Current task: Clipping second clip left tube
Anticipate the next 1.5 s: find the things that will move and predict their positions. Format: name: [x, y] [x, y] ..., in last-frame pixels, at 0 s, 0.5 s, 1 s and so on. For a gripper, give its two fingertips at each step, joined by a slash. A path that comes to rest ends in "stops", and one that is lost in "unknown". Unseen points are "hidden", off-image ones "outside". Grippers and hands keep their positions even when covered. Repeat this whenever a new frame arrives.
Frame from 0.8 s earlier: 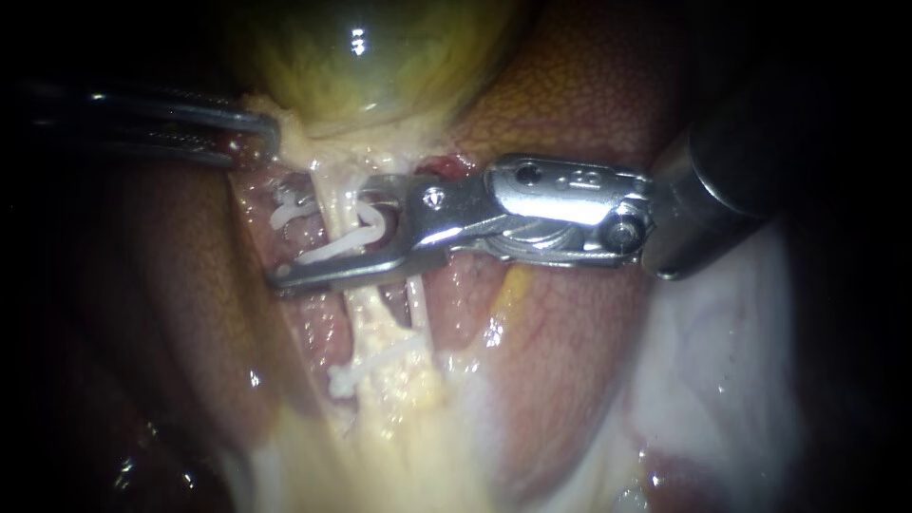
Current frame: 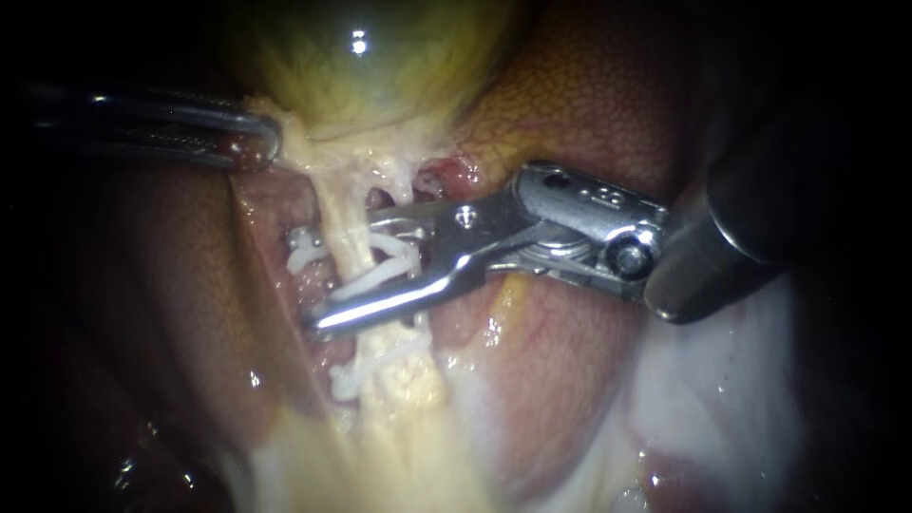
white surgical clip: [355, 269] [357, 326] [358, 354] [353, 351]
right gripper: [292, 237]/[309, 326] [292, 305]/[320, 388] [290, 344]/[321, 416] [286, 352]/[302, 397]

